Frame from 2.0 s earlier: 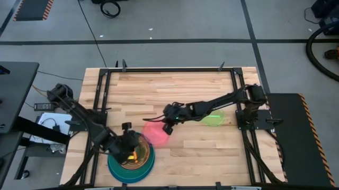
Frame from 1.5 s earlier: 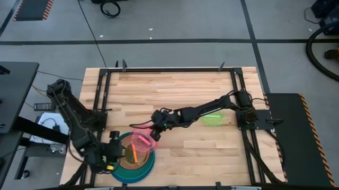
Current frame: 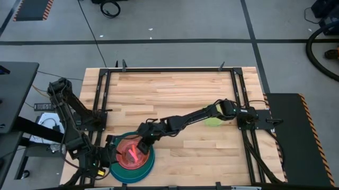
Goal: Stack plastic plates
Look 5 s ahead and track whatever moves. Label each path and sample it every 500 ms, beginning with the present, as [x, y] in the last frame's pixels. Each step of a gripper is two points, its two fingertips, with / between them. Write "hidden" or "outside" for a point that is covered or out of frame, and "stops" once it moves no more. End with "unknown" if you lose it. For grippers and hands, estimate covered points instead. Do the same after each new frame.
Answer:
robot's left gripper: [121, 155]/[119, 162] [125, 150]/[123, 158] [134, 138]/[134, 144] [136, 135]/[135, 142] [135, 135]/[135, 142] [135, 135]/[135, 142] [137, 134]/[137, 141] [138, 132]/[138, 138] [138, 137]/[137, 144] [148, 140]/[147, 147] [154, 135]/[152, 142]
robot's right gripper: [136, 148]/[138, 145] [159, 134]/[161, 131] [180, 117]/[181, 115] [188, 115]/[188, 114] [189, 112]/[189, 112] [202, 110]/[202, 110] [206, 109]/[206, 109] [205, 106]/[205, 106] [206, 103]/[206, 102] stops

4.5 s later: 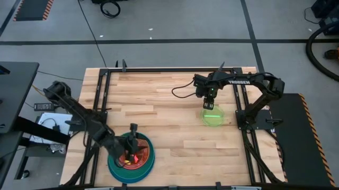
translucent light green plate: [212, 116] [212, 116] [212, 116] [210, 116] [205, 116] [198, 117] [185, 120] [169, 122] [162, 122] [154, 126] [147, 134]
robot's left gripper: [148, 140]/[147, 147] [154, 135]/[152, 142] [153, 132]/[152, 138] [153, 132]/[152, 139] [153, 133]/[151, 139] [150, 131]/[150, 137] [147, 134]/[146, 140] [143, 141]/[141, 147] [139, 146]/[137, 151] [139, 144]/[137, 149] [141, 143]/[139, 148]
robot's right gripper: [207, 103]/[208, 100] [207, 105]/[207, 102] [207, 105]/[207, 102] [210, 107]/[210, 105] [210, 107]/[210, 107] [204, 107]/[204, 107] [193, 111]/[193, 111] [180, 116]/[180, 116] [170, 114]/[170, 114] [167, 117]/[167, 117] [162, 125]/[162, 125]

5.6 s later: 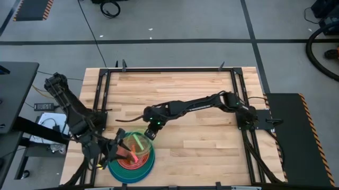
translucent light green plate: [139, 143] [130, 149] [130, 151] [133, 154] stops
robot's left gripper: [131, 151]/[127, 159] [130, 152]/[126, 160] [130, 152]/[126, 160] [129, 152]/[126, 160] [132, 149]/[130, 156] [132, 143]/[131, 148] [131, 140]/[130, 145] [137, 135]/[137, 140] [142, 131]/[141, 136] [137, 117]/[137, 122] [134, 110]/[134, 115]
robot's right gripper: [149, 133]/[149, 132] [140, 139]/[140, 139] [139, 143]/[140, 141] [150, 139]/[151, 137] [159, 129]/[159, 127] [160, 119]/[160, 118] [166, 108]/[166, 108] [172, 106]/[172, 106] [183, 104]/[183, 104] [196, 99]/[196, 99] [198, 103]/[198, 103]

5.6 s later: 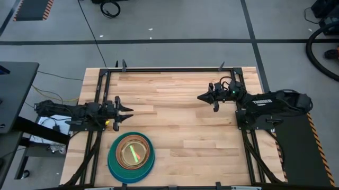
robot's right gripper: [198, 97]/[198, 97] [195, 99]/[195, 99] [199, 97]/[199, 97] [197, 97]/[197, 97] [198, 96]/[198, 96] [208, 94]/[207, 93] [220, 85]/[220, 85] [227, 81]/[227, 81] [213, 86]/[212, 86] [199, 91]/[199, 91] [211, 96]/[211, 96]

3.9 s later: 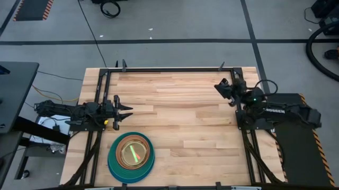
robot's right gripper: [215, 85]/[215, 85] [200, 91]/[200, 91] [209, 95]/[209, 95] [211, 101]/[211, 101] [215, 102]/[215, 102] [212, 107]/[212, 107] stops

